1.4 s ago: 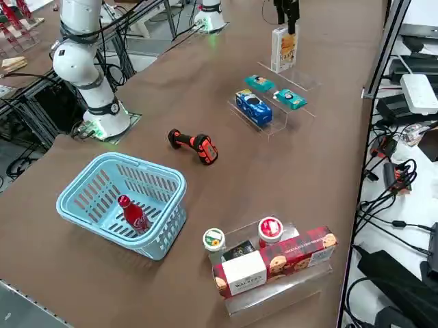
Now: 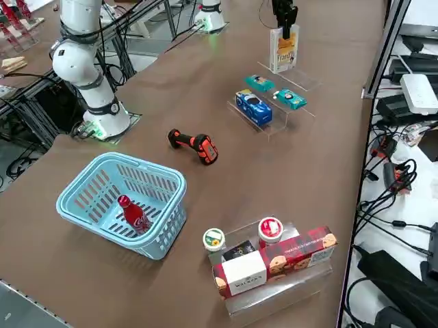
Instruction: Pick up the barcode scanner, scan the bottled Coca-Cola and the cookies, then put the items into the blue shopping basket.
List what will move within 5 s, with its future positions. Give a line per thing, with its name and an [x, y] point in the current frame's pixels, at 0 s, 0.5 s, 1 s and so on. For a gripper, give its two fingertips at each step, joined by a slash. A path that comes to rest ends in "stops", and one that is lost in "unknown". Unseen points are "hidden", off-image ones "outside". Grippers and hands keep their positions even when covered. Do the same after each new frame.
white and yellow snack box: [284, 49] [247, 58] [210, 67] [147, 126] [123, 163] [119, 181] [122, 190] [124, 196] stops
gripper: [286, 37]/[282, 33] [272, 25]/[269, 20] [211, 53]/[210, 46] [142, 113]/[145, 105] [108, 159]/[113, 150] [113, 176]/[118, 166] [114, 188]/[125, 166] [127, 165]/[137, 139] [184, 85]/[183, 68] [202, 23]/[206, 11] [213, 30]/[223, 18]

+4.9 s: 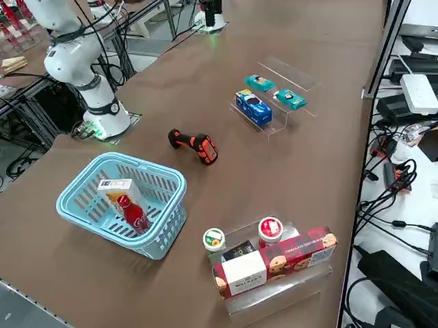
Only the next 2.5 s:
gripper: [210, 24]/[218, 13] [217, 33]/[229, 21] [215, 30]/[227, 18] [213, 41]/[227, 27] [200, 38]/[217, 23] [199, 41]/[215, 26]

